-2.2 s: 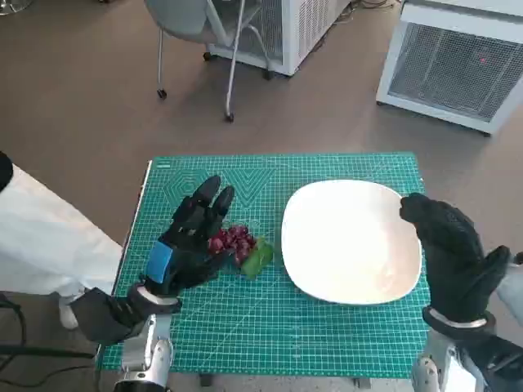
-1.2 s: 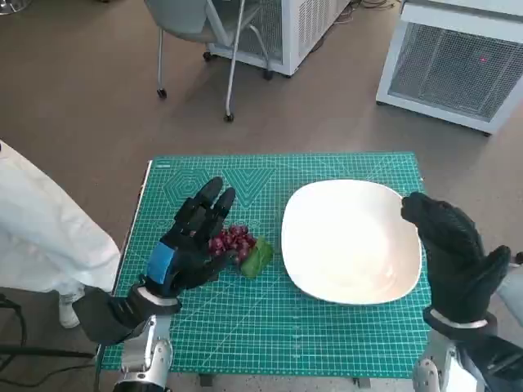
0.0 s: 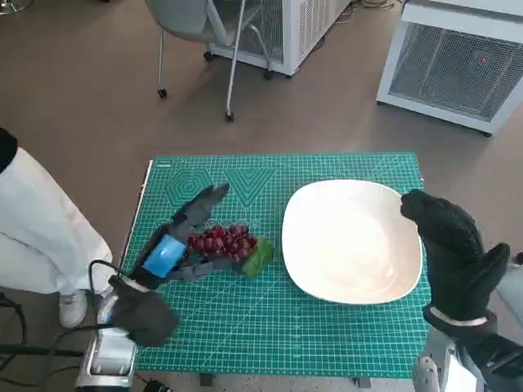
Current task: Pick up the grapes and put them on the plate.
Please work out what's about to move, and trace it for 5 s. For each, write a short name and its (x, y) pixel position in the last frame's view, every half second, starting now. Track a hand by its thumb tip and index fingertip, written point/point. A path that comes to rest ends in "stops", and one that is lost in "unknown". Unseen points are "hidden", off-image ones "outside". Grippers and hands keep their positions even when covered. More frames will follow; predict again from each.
red grape bunch with green leaf: (228, 247) (228, 247) (228, 247) (228, 247) (229, 244) (230, 239) (232, 238) (233, 238) stops
left robot hand: (232, 261)/(227, 185) (226, 278)/(239, 209) (225, 287)/(240, 219) (223, 275)/(237, 214) (224, 266)/(238, 208) (226, 257)/(241, 201) (227, 254)/(242, 205) (227, 252)/(243, 210) (228, 251)/(244, 216) stops

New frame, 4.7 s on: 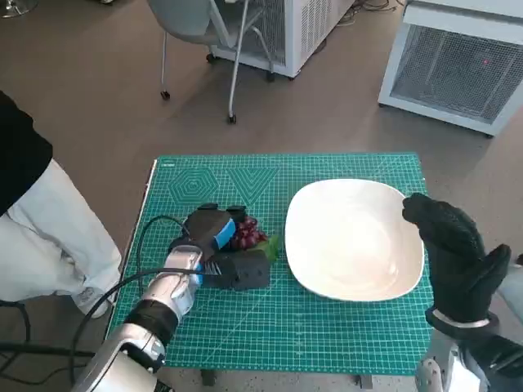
red grape bunch with green leaf: (237, 238) (237, 237) (235, 236) (233, 236) (229, 230) (227, 229) (232, 233) (264, 227) (311, 215) (359, 204) (369, 204)
left robot hand: (229, 247)/(244, 217) (229, 247)/(244, 216) (227, 247)/(242, 216) (223, 246)/(240, 215) (215, 240)/(235, 203) (210, 238)/(232, 198) (215, 242)/(239, 202) (246, 234)/(273, 194) (292, 221)/(323, 180) (337, 207)/(373, 165) (347, 206)/(385, 165)
right robot hand: (506, 247)/(409, 198) (507, 247)/(409, 198) (507, 247)/(409, 198) (508, 245)/(409, 196) (510, 244)/(409, 194) (508, 243)/(408, 195) (507, 242)/(407, 195) (510, 244)/(409, 195) (513, 247)/(411, 197) stops

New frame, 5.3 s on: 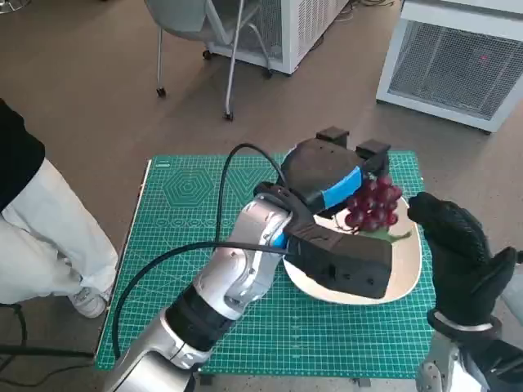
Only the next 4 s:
red grape bunch with green leaf: (369, 205) (366, 226) (366, 246) stops
left robot hand: (347, 207)/(386, 167) (340, 212)/(384, 162) (337, 216)/(377, 158) (317, 199)/(342, 122) (262, 206)/(258, 127) (225, 221)/(225, 148) (221, 232)/(220, 160) (225, 234)/(221, 160) (230, 237)/(221, 161)
right robot hand: (512, 250)/(413, 198) (509, 249)/(412, 198) (507, 247)/(412, 197) (514, 247)/(414, 195) (509, 244)/(412, 193) (508, 240)/(409, 191) (509, 237)/(408, 190) (510, 235)/(409, 188) (512, 233)/(409, 186)

